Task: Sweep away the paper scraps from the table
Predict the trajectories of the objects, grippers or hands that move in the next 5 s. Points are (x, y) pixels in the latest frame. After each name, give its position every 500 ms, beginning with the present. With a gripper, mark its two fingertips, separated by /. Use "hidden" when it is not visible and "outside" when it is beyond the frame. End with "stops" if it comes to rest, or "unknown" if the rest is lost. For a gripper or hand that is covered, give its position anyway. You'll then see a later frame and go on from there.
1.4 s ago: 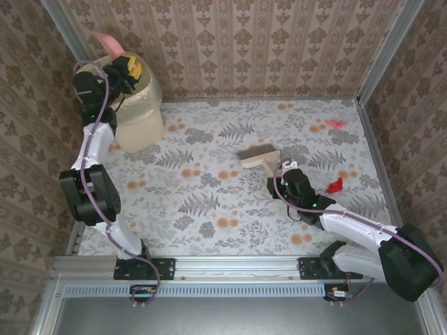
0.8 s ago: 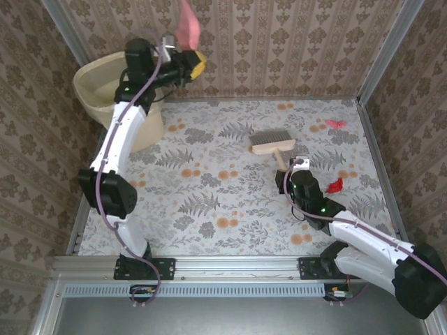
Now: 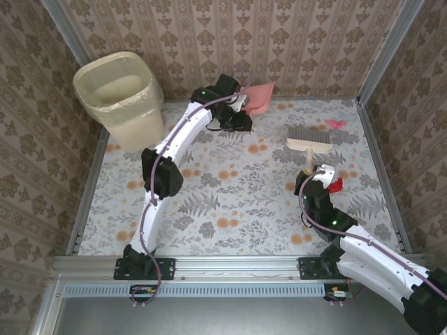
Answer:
pink dustpan: (256, 100) (262, 120) (268, 140) (273, 152) (276, 154) (276, 154) (276, 154) (276, 153) (273, 152) stops
wooden hand brush: (309, 146) hidden hidden hidden (334, 118) (324, 123) (305, 132) (291, 140) (288, 141) stops
pink paper scrap: (335, 124) (335, 124) (335, 124) (335, 124) hidden hidden hidden (285, 141) (282, 144) stops
robot's left gripper: (245, 131)/(250, 131) (239, 153)/(243, 155) (244, 162)/(247, 165) (244, 165)/(247, 169) (246, 165)/(249, 169) (246, 166)/(249, 170) (247, 167)/(250, 170) (247, 167)/(250, 170) (244, 164)/(248, 169) (242, 163)/(250, 171) (237, 164)/(245, 173)
robot's right gripper: (304, 172)/(310, 173) (328, 167)/(333, 170) (338, 138)/(343, 142) (337, 126)/(341, 129) (334, 124)/(338, 128) (329, 130)/(332, 134) (309, 139)/(313, 143) (293, 147)/(297, 152) stops

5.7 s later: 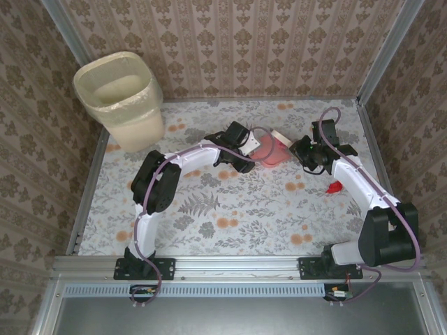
pink dustpan: (270, 151) (270, 151) (270, 151) (269, 151) (269, 151) (269, 151) (269, 151) (268, 148) (266, 139) (259, 125) (240, 97)
wooden hand brush: (285, 142) (285, 142) (286, 139) (288, 136) (287, 139) (284, 142) (280, 146) (288, 141) (316, 148) (322, 158) (293, 159)
pink paper scrap: (281, 144) (281, 144) (281, 144) (281, 144) (281, 144) (281, 144) hidden (272, 141) (271, 134) (261, 121) (243, 101)
robot's left gripper: (243, 159)/(250, 166) (243, 160)/(250, 167) (243, 159)/(249, 166) (243, 160)/(248, 167) (241, 164)/(246, 169) (244, 163)/(247, 167) (244, 164)/(247, 167) (243, 163)/(246, 166) (243, 156)/(246, 159) (237, 146)/(241, 149) (221, 126)/(227, 128)
robot's right gripper: (292, 151)/(295, 155) (293, 151)/(296, 155) (295, 145)/(299, 149) (295, 145)/(299, 148) (295, 145)/(298, 148) (292, 150)/(296, 153) (287, 152)/(291, 156) (291, 152)/(295, 156) (319, 165)/(324, 168) (322, 177)/(326, 180) (296, 177)/(301, 179)

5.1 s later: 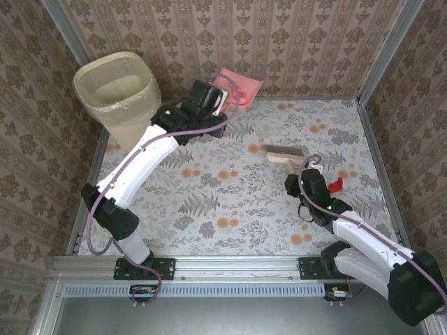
pink dustpan: (236, 91) (174, 67) (129, 54) (121, 49) (126, 50) (153, 47) (180, 44) (217, 48) (262, 99) (265, 129) (273, 149)
wooden hand brush: (286, 159) (271, 161) (268, 161) (266, 163) (267, 162) (277, 156) (286, 151) (299, 147) (325, 149) (341, 150) hidden
pink paper scrap: (240, 96) (175, 73) (129, 65) hidden hidden hidden hidden hidden hidden hidden hidden
robot's left gripper: (216, 121)/(221, 123) (167, 101)/(173, 100) (132, 85)/(136, 81) (131, 74)/(130, 69) (132, 74)/(130, 68) (132, 71)/(130, 66) (161, 69)/(161, 64) (213, 83)/(216, 80) (251, 124)/(255, 124) (242, 146)/(245, 148) (249, 157)/(252, 160)
robot's right gripper: (290, 178)/(295, 179) (278, 179)/(283, 179) (275, 179)/(280, 179) (273, 180)/(279, 180) (273, 180)/(279, 180) (275, 179)/(280, 179) (281, 172)/(286, 173) (297, 171)/(303, 172) (316, 174)/(322, 176) (326, 175)/(331, 179) (356, 173)/(360, 178)

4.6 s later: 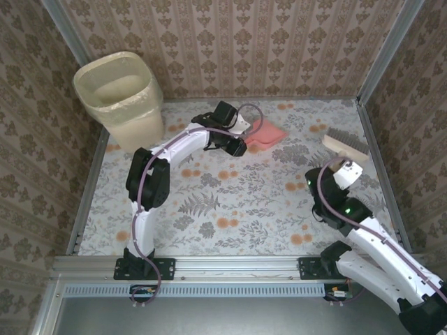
pink dustpan: (264, 134) (275, 152) (282, 166) (283, 172) (285, 176) (288, 179) (289, 177) stops
wooden hand brush: (344, 150) hidden hidden (342, 177) (329, 170) (312, 159) (314, 154) (331, 157) (320, 166) (316, 173) (302, 176)
red paper scrap: hidden hidden (335, 186) (334, 185) (324, 182) (308, 175) (306, 175) (307, 174) (307, 174) (305, 177) (298, 184)
robot's left gripper: (240, 149)/(244, 152) (251, 159)/(254, 162) (253, 176)/(255, 180) (255, 179)/(257, 183) (256, 183)/(258, 187) (257, 185)/(259, 189) (260, 182)/(262, 186) stops
robot's right gripper: (331, 170)/(336, 174) (357, 176)/(361, 182) (349, 184)/(351, 190) (340, 186)/(340, 192) (328, 178)/(328, 184) (312, 164)/(312, 170) (314, 161)/(314, 168) (333, 168)/(336, 174) (327, 175)/(333, 179) (327, 183)/(333, 186) (313, 186)/(319, 188)

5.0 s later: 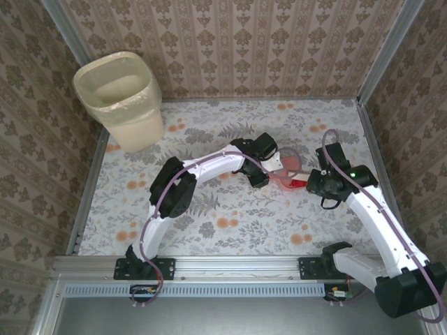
pink dustpan: (288, 174) (286, 164) (284, 147) (256, 100) (201, 79) (147, 59) (120, 49) (118, 49) (113, 53) (119, 43) (155, 36)
wooden hand brush: (302, 176) (318, 165) (345, 160) (320, 149) (271, 153) (258, 155) (258, 155) (258, 154) (258, 154) (259, 153) (269, 148)
red paper scrap: (298, 184) (302, 173) (298, 154) (270, 102) (206, 82) (144, 67) (116, 66) hidden hidden hidden hidden
robot's left gripper: (260, 179)/(262, 183) (261, 173)/(263, 177) (255, 161)/(258, 165) (232, 130)/(236, 132) (191, 114)/(196, 114) (148, 96)/(152, 93) (130, 81)/(130, 76) (133, 76)/(132, 70) (131, 74)/(128, 69) (136, 70)/(133, 65) (162, 66)/(162, 61)
robot's right gripper: (313, 186)/(319, 188) (324, 179)/(330, 182) (342, 179)/(347, 183) (317, 169)/(322, 172) (276, 175)/(281, 176) (269, 176)/(274, 175) (269, 175)/(274, 175) (269, 175)/(274, 174) (268, 174)/(274, 173) (269, 174)/(274, 173) (275, 170)/(280, 170)

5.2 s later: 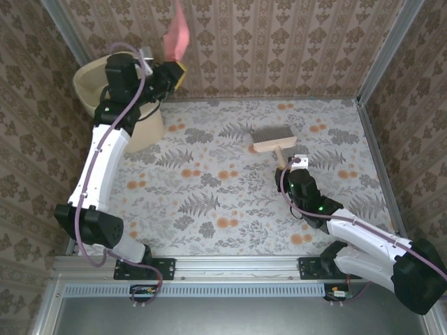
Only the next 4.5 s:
pink dustpan: (176, 36) (208, 93) (224, 136) (219, 153) stops
wooden hand brush: (275, 144) (286, 148) (288, 152) (276, 156) (270, 156) stops
robot's left gripper: (183, 74)/(185, 70) (226, 120)/(231, 119) (211, 164)/(216, 164) (210, 175)/(216, 175) (211, 175)/(221, 174) (190, 157)/(208, 155) (119, 176)/(142, 162) (101, 180)/(123, 165) (118, 171)/(142, 164) (130, 163)/(154, 160)
robot's right gripper: (280, 169)/(285, 168) (293, 169)/(298, 170) (289, 174)/(295, 174) (277, 174)/(283, 174) (270, 173)/(281, 173) (278, 166)/(294, 168) (312, 162)/(336, 175) (317, 154)/(343, 164) (308, 152)/(333, 155) (296, 160)/(321, 159)

